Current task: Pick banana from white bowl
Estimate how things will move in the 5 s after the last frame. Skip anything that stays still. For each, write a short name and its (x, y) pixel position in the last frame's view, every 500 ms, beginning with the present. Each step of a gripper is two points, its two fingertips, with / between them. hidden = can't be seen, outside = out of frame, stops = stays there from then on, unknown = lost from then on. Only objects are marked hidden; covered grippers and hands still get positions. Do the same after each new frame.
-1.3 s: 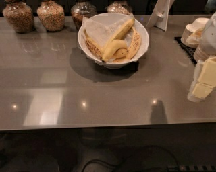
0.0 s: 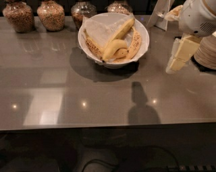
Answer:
curved yellow banana: (113, 49) (113, 49) (113, 49) (113, 49) (113, 49) (113, 49) (113, 49) (113, 49) (113, 50) (111, 49) (107, 47)
robot gripper: (169, 72)/(166, 17) (152, 56)/(140, 5) (147, 46)/(134, 0) (146, 49)/(130, 1) (145, 52)/(124, 5) (138, 54)/(120, 18) (130, 56)/(117, 30) (125, 58)/(114, 36) (122, 57)/(109, 32) (117, 55)/(106, 33) (112, 51)/(105, 39)

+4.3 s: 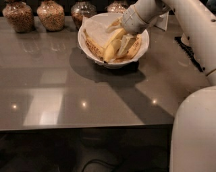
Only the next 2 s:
curved yellow banana: (112, 50) (109, 48) (109, 44) (112, 40) (114, 36)
robot gripper: (118, 56)/(107, 31) (114, 52)/(105, 37) (114, 47)/(107, 35) (116, 41)/(110, 28) (119, 35)/(112, 22)

